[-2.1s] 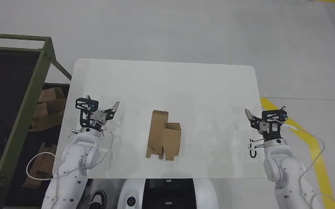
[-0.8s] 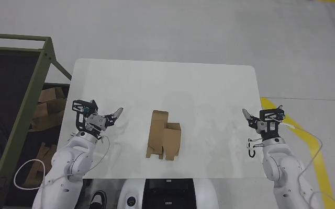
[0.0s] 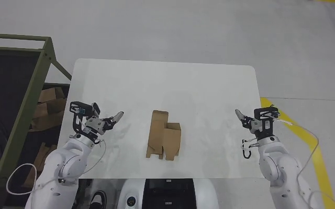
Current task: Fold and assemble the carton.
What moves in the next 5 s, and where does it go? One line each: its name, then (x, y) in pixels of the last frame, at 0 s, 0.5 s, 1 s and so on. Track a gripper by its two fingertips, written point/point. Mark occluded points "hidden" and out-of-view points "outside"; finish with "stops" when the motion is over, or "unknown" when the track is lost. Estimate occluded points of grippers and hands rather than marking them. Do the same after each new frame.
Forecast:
robot's left gripper: (97, 105)/(124, 114) (106, 113)/(125, 122) (104, 113)/(123, 120) (110, 117)/(126, 127) (111, 119)/(126, 133) stops
robot's right gripper: (234, 111)/(267, 106) (213, 117)/(240, 108) (213, 117)/(240, 109) (196, 125)/(217, 116) (192, 129)/(211, 119) (180, 138)/(197, 122) (180, 139)/(196, 123) (175, 144)/(188, 130) (174, 150)/(185, 133) (174, 156)/(181, 136) (175, 156)/(181, 138)

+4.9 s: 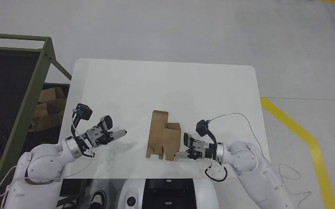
brown cardboard carton: (163, 136) (163, 136) (163, 136) (163, 136) (160, 136) (157, 136) (157, 133) (158, 130) (160, 128) (161, 129) (163, 130)
robot's left gripper: (111, 119)/(126, 133) (120, 120)/(131, 125) (123, 129)/(128, 130) (125, 128)/(129, 130) (127, 126)/(131, 128) (127, 127)/(128, 126) (127, 127)/(128, 125) (133, 133)/(124, 130) (132, 134)/(123, 132) (136, 128)/(134, 133) (138, 128)/(136, 133)
robot's right gripper: (175, 156)/(181, 138) (177, 152)/(183, 138) (175, 148)/(179, 138) (171, 142)/(175, 138) (171, 138)/(171, 138) (170, 139)/(170, 139) (169, 139)/(170, 138) (171, 136)/(171, 136) (175, 136)/(175, 135) (178, 141)/(178, 141) (178, 140)/(178, 139)

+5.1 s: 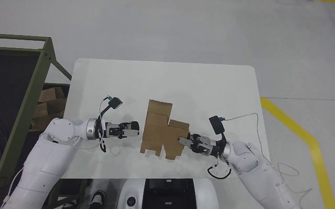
brown cardboard carton: (163, 131) (162, 131) (160, 132) (160, 133) (160, 133) (159, 133) (159, 134) (159, 133) (157, 130) (156, 127) (155, 124)
robot's left gripper: (139, 128)/(138, 134) (144, 124)/(142, 134) (149, 127)/(146, 139) (153, 130)/(151, 138) (153, 130)/(152, 138) (153, 130)/(151, 138) (153, 134)/(153, 135) (153, 134)/(153, 134) (151, 131)/(151, 131) (148, 126)/(148, 126) (149, 126)/(149, 126)
robot's right gripper: (178, 138)/(178, 138) (178, 140)/(178, 139) (176, 139)/(176, 139) (175, 139)/(175, 139) (175, 140)/(175, 140) (174, 140)/(174, 140) (174, 140)/(174, 140) (175, 145)/(174, 136) (186, 150)/(181, 131) (191, 149)/(185, 128) (190, 149)/(185, 128)

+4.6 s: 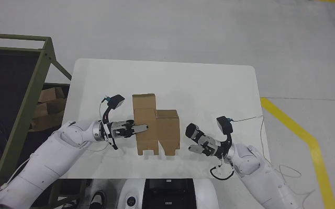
brown cardboard carton: (155, 126) (155, 123) (155, 118) (155, 116) (157, 115) (158, 114) (159, 114) (158, 114) (159, 114) (160, 115) (160, 117)
robot's left gripper: (148, 126)/(148, 126) (150, 125)/(150, 125) (147, 120)/(147, 120) (149, 118)/(148, 118) (151, 116)/(151, 117) (151, 116)/(151, 116) (152, 116)/(152, 116) (152, 116)/(151, 116) (152, 114)/(149, 119) (144, 108)/(133, 121) (140, 107)/(127, 118)
robot's right gripper: (190, 149)/(185, 128) (190, 149)/(185, 127) (185, 154)/(182, 130) (172, 154)/(174, 129) (166, 154)/(170, 129) (161, 142)/(164, 129) (160, 137)/(162, 129) (163, 132)/(163, 132) (163, 132)/(163, 132) (164, 132)/(164, 132) (166, 135)/(166, 135)

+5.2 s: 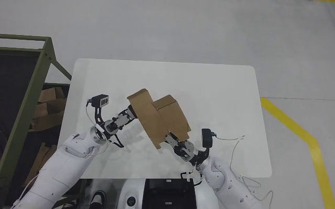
robot's left gripper: (140, 107)/(127, 118) (139, 103)/(126, 112) (137, 97)/(123, 106) (139, 98)/(123, 107) (143, 100)/(127, 108) (144, 99)/(136, 104) (146, 100)/(142, 103) (144, 102)/(144, 102) (142, 100)/(142, 101) (140, 99)/(140, 99) (138, 98)/(138, 98)
robot's right gripper: (166, 135)/(166, 135) (166, 136)/(166, 136) (165, 139)/(165, 139) (165, 139)/(165, 138) (168, 137)/(168, 137) (168, 137)/(168, 137) (168, 137)/(168, 137) (169, 137)/(169, 137) (169, 139)/(170, 133) (184, 154)/(183, 131) (182, 148)/(181, 131)

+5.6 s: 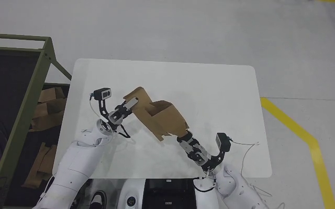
brown cardboard carton: (157, 114) (157, 115) (158, 115) (158, 116) (155, 117) (152, 119) stops
robot's right gripper: (181, 142)/(180, 133) (180, 142)/(180, 134) (183, 139)/(183, 134) (180, 138)/(180, 138) (172, 143)/(172, 143) (169, 147)/(169, 146) (166, 150)/(166, 149) (168, 154)/(167, 141) (170, 151)/(169, 139) (166, 152)/(166, 141) (166, 148)/(166, 138)

